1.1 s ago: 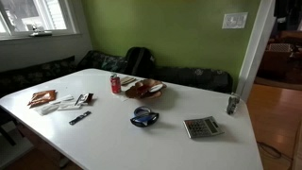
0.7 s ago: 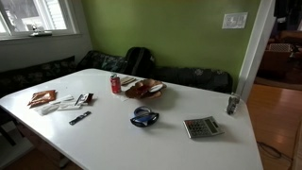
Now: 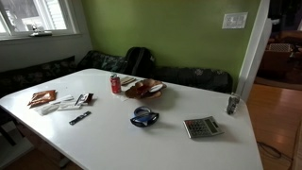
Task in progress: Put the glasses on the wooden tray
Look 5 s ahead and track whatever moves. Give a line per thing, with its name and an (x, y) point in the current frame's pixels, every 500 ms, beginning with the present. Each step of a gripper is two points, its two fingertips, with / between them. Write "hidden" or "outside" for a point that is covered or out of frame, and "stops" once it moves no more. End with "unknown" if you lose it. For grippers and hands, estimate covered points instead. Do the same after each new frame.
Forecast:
black-framed glasses: (145, 119) (145, 119) (145, 119) (145, 119) (145, 119) (145, 119) (145, 119) (142, 115) (138, 100) (143, 82) (153, 77)
gripper: (288, 27)/(276, 33) (235, 46)/(223, 51) (194, 56)/(187, 66) (175, 69)/(169, 79) (156, 81)/(153, 92) (144, 104)/(145, 115) (142, 113)/(145, 119) (144, 115)/(144, 115) (137, 90)/(137, 91) (143, 78)/(143, 79) (155, 69)/(155, 70)

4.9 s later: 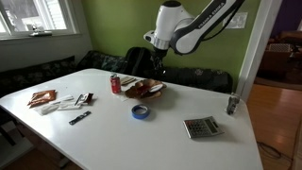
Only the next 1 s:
black-framed glasses: (155, 75) (148, 85) (150, 90)
gripper: (155, 70)/(155, 71) (149, 76)/(149, 77) (147, 87)/(148, 88)

